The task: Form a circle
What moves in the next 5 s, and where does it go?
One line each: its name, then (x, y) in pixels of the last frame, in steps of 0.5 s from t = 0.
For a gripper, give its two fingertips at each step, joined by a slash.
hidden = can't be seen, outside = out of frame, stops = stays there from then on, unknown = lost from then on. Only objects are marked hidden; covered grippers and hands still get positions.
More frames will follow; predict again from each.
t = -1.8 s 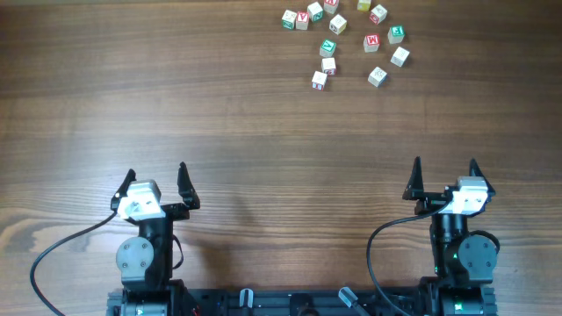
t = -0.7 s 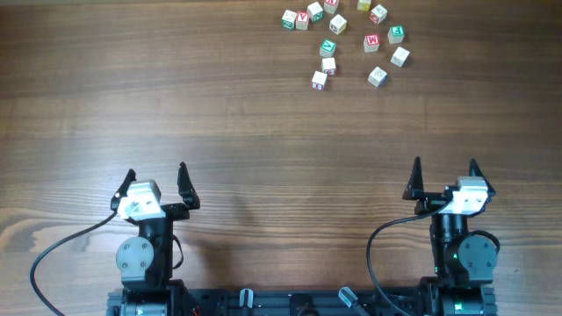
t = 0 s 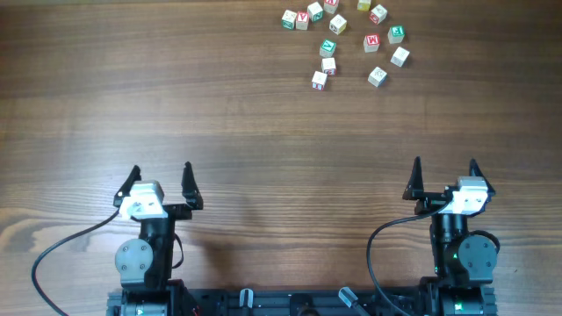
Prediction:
left gripper: (137, 165)/(188, 162) (163, 147)/(212, 158) (193, 127)/(233, 141) (223, 81)/(260, 93) (261, 20)/(299, 25) (299, 15)/(329, 17) (315, 37)/(341, 43) (316, 37)/(341, 41) (317, 41)/(337, 44) (314, 42)/(331, 44) (305, 41)/(322, 43)

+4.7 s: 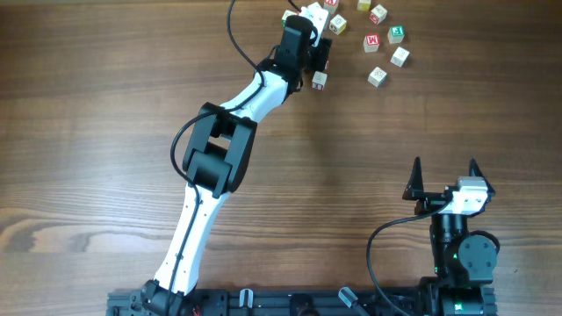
green V letter block: hidden hidden hidden hidden (274, 82) (283, 105) (288, 121) hidden hidden hidden hidden
left gripper: (312, 41)/(328, 43) (300, 42)/(317, 43) (289, 42)/(306, 44) (276, 49)/(293, 51) (266, 78)/(284, 79) (275, 100)/(293, 103) (278, 117)/(297, 122) (274, 118)/(294, 123) (276, 127)/(294, 131) (280, 129)/(298, 132) (275, 125)/(292, 128)

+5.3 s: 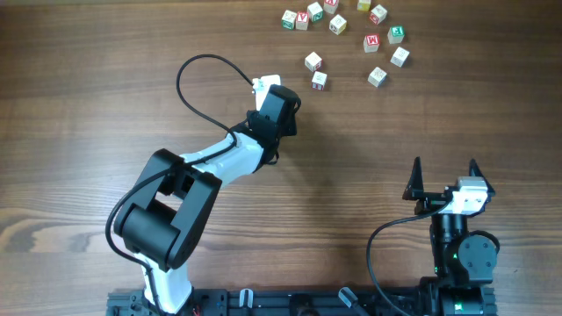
left gripper: (273, 124)/(290, 126) (281, 126)/(298, 127) (279, 125)/(296, 126) (278, 124)/(295, 126) (268, 123)/(296, 127) (237, 145)/(273, 150) (191, 191)/(229, 195) stops
right gripper: (417, 157)/(473, 159) (417, 157)/(473, 159) (417, 157)/(473, 159) (417, 157)/(473, 159) (417, 157)/(473, 159) (417, 157)/(473, 159) (417, 157)/(473, 159) (417, 157)/(473, 159) (399, 162)/(426, 164) (387, 165)/(411, 164) (380, 126)/(402, 123)

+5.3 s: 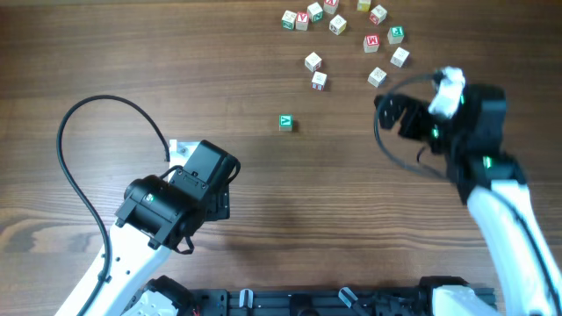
red M letter block: (371, 43) hidden hidden hidden hidden hidden (353, 51) hidden hidden hidden hidden
right gripper: (378, 100)/(397, 97) (364, 55)/(389, 48) (354, 41)/(384, 37) (356, 41)/(380, 39) (360, 43)/(378, 41) (356, 45)/(373, 43) (343, 58)/(360, 56) (313, 113)/(330, 110) (305, 114)/(322, 113) stops

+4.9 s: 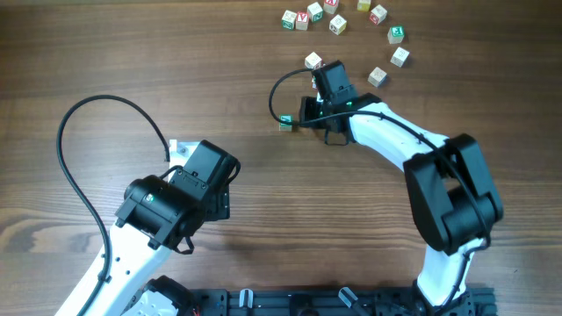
right gripper: (302, 118)/(319, 117) (308, 107)/(327, 105) (308, 111)/(325, 109) (306, 114)/(323, 113) (302, 116)/(320, 115) (302, 117)/(320, 115) (315, 116)/(325, 115) (312, 124)/(320, 123) (309, 125)/(317, 124) stops

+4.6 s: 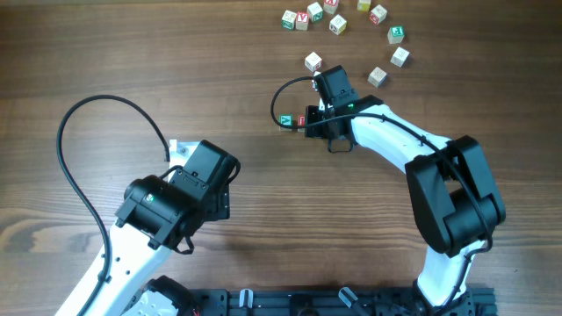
right gripper: (307, 127)/(315, 126) (307, 128)/(314, 127) (306, 128)/(314, 127) (305, 127)/(313, 126) (308, 108)/(319, 107) (321, 35)/(344, 32) (320, 24)/(347, 22) (334, 14)/(362, 13) (322, 26)/(350, 25) (330, 30)/(346, 26) (337, 26)/(352, 23)

